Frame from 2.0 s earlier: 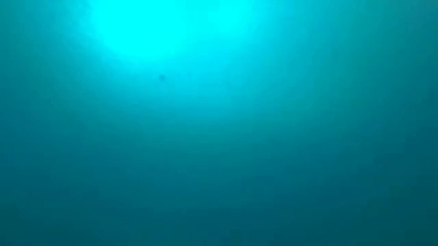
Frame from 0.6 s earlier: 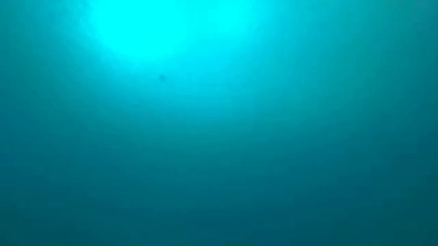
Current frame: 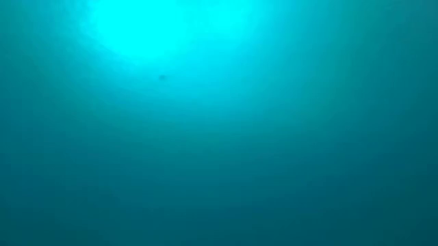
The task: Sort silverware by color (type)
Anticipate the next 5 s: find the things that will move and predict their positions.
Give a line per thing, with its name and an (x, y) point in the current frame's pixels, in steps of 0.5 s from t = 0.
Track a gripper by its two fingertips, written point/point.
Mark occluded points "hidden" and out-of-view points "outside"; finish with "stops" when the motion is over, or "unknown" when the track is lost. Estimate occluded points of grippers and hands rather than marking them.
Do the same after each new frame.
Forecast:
robot's left gripper: (96, 61)/(89, 54) (96, 61)/(89, 54) (96, 61)/(89, 54) (96, 61)/(89, 54) (96, 60)/(89, 54) (101, 48)/(93, 41) (111, 23)/(107, 16) (125, 55)/(125, 52) (139, 83)/(141, 83) (142, 117)/(144, 117) (148, 135)/(149, 137)
robot's right gripper: (345, 135)/(345, 135) (264, 66)/(264, 66) (238, 105)/(238, 104) (235, 87)/(236, 86) (258, 53)/(258, 53) (276, 50)/(276, 51) (283, 58)/(284, 61) (282, 58)/(284, 61) (283, 62)/(285, 64) (290, 74)/(292, 75) (296, 78)/(298, 80)

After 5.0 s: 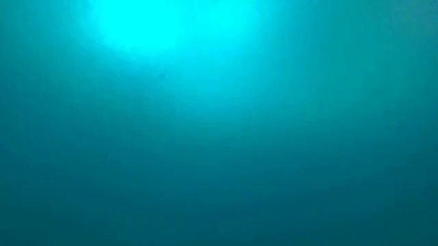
robot's left gripper: (148, 135)/(149, 137) (141, 148)/(142, 150) (138, 156)/(139, 158) (139, 158)/(139, 159) (141, 145)/(142, 145) (169, 116)/(170, 116) (203, 106)/(204, 106) (198, 131)/(199, 130) (183, 122)/(183, 121) (129, 132)/(127, 132) (127, 147)/(125, 148)
robot's right gripper: (296, 78)/(298, 80) (297, 80)/(299, 81) (299, 83)/(301, 85) (300, 86)/(302, 87) (300, 86)/(302, 87) (301, 88)/(303, 89) (304, 95)/(306, 95) (304, 95)/(306, 95) (304, 95)/(306, 95) (305, 96)/(306, 97) (307, 101)/(308, 101)

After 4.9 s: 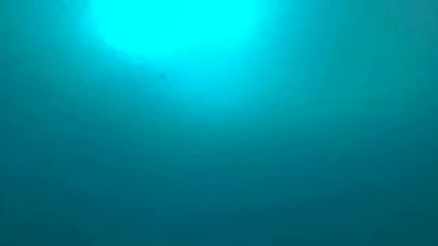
robot's left gripper: (125, 148)/(123, 149) (123, 150)/(120, 150) (112, 161)/(110, 162) (123, 151)/(123, 151) (159, 115)/(159, 115) (206, 64)/(206, 64) (215, 91)/(215, 90) (215, 78)/(213, 73) (125, 64)/(119, 55) outside outside
robot's right gripper: (306, 100)/(308, 100) (307, 101)/(309, 101) (307, 101)/(309, 101) (307, 101)/(309, 101) (307, 102)/(309, 101) (307, 102)/(309, 101) (308, 103)/(310, 103) (327, 104)/(328, 106) (380, 89)/(378, 94) (423, 84)/(416, 91) outside

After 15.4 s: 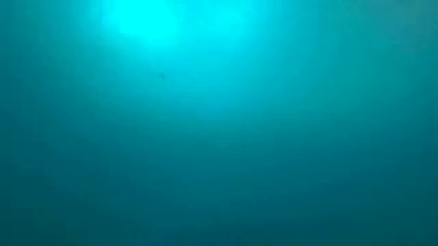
robot's left gripper: (42, 86)/(39, 86) (197, 96)/(197, 96) (207, 106)/(207, 106) (190, 112)/(191, 112) (87, 104)/(84, 105) (82, 108)/(76, 110) (91, 126)/(78, 132) (95, 142)/(82, 149) (92, 157)/(78, 163) (87, 159)/(80, 162) (108, 131)/(101, 132)
robot's right gripper: outside/(340, 16) (359, 22)/(340, 39) (362, 26)/(343, 43) (363, 29)/(345, 45) (366, 36)/(346, 50) (365, 41)/(346, 55) stops

